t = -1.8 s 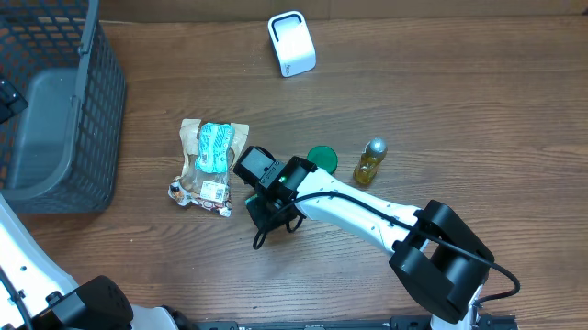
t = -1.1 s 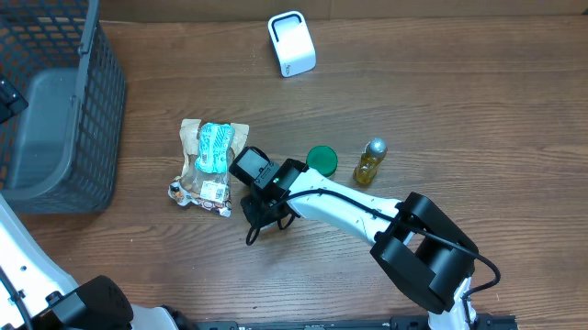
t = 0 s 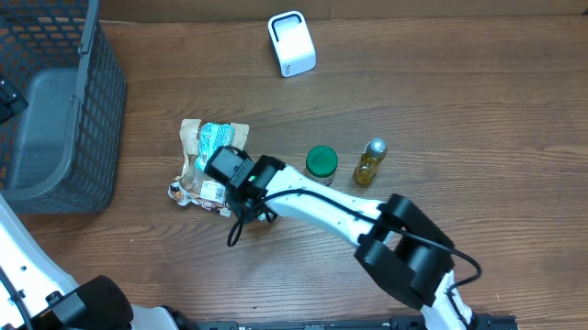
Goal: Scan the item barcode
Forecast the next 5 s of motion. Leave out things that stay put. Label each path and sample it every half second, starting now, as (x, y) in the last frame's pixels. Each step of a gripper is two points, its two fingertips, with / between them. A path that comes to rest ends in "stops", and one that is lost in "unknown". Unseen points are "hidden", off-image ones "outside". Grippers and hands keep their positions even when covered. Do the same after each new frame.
small teal tissue pack: (263, 204) hidden hidden (254, 173) (250, 189) (244, 196) (244, 196) hidden hidden hidden hidden
robot's right gripper: (249, 208)/(262, 199) (258, 207)/(263, 203) (258, 191)/(258, 191) (255, 172)/(255, 172) (256, 188)/(256, 188) (256, 188)/(262, 187) (252, 191)/(261, 188) (230, 202)/(243, 194) (238, 198)/(251, 191) (249, 196)/(261, 189) (240, 192)/(256, 183)

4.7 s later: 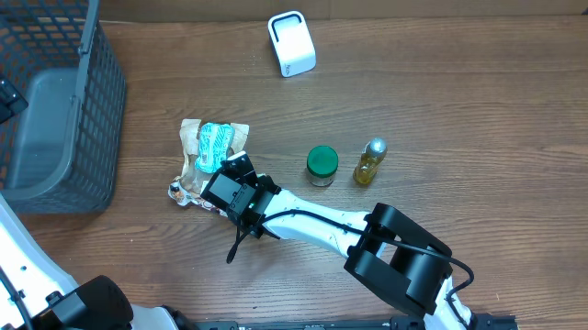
small teal tissue pack: hidden hidden hidden hidden hidden hidden (241, 200) (241, 199) (249, 200) (250, 196) (254, 195)
robot's right gripper: (247, 196)/(262, 188) (240, 192)/(255, 183) (248, 199)/(261, 191) (256, 194)/(256, 194) (254, 197)/(254, 197) (241, 199)/(241, 199) (247, 193)/(247, 193) (241, 195)/(241, 195) (252, 196)/(254, 196) (251, 193)/(259, 193) (254, 196)/(264, 195)

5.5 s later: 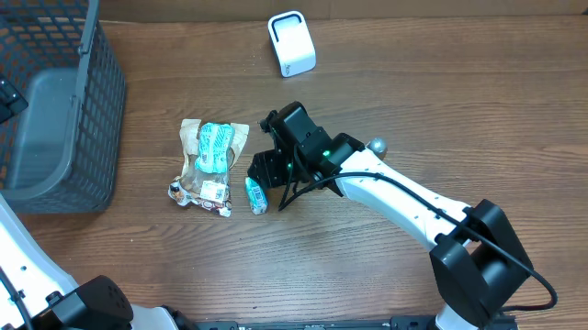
robot's right gripper: (255, 174)/(276, 168) (245, 201)/(270, 187) (251, 205)/(264, 197) (257, 197)/(259, 195) (253, 188)/(267, 179) (259, 182)/(264, 180) (269, 183)/(275, 181) (264, 184)/(279, 180) (256, 186)/(286, 177) (251, 184)/(285, 173) (246, 184)/(284, 169)

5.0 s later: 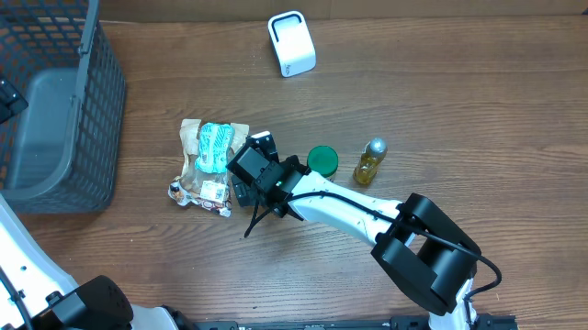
robot's right gripper: (246, 184)/(285, 169) (236, 174)/(274, 156) (230, 162)/(269, 142) (249, 156)/(289, 141) (248, 159)/(288, 143) (248, 159)/(288, 143) (248, 159)/(288, 144) (253, 164)/(292, 149) (251, 162)/(291, 147) (249, 141)/(291, 126) (357, 83)/(408, 91)

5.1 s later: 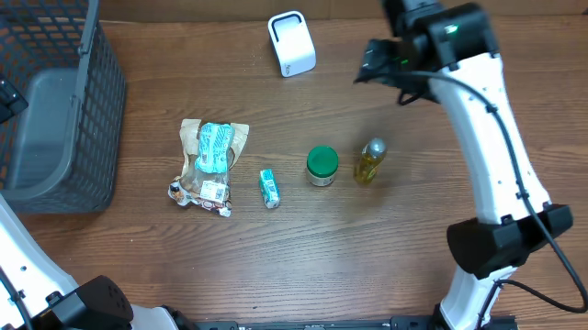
robot's right gripper: (375, 80)/(425, 92) (384, 108)/(423, 123) (366, 136)/(405, 150) (359, 147)/(397, 160) (361, 149)/(395, 161) (360, 148)/(392, 161) (355, 149)/(386, 161) (355, 152)/(386, 164) (356, 153)/(387, 164) (356, 150)/(387, 162) (365, 153)/(386, 160)

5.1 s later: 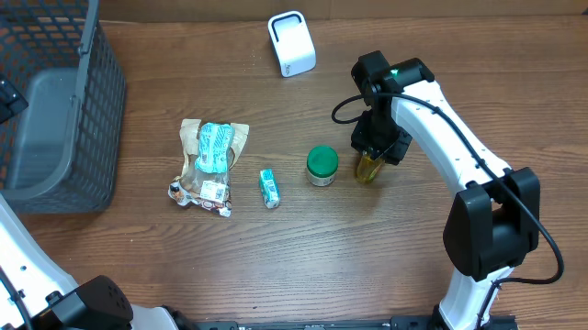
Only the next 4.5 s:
yellow bottle with silver cap: (371, 161) (371, 161) (372, 160) (375, 160) (382, 149) (353, 149) (340, 148) (338, 153) (336, 171) (334, 176)
robot's right gripper: (365, 153)/(386, 160) (368, 153)/(383, 159) (371, 153)/(385, 158) (374, 154)/(387, 158) (381, 140)/(395, 144) (360, 144)/(368, 144) (351, 141)/(357, 140) (353, 152)/(359, 151) (351, 168)/(356, 167) (349, 171)/(354, 170)

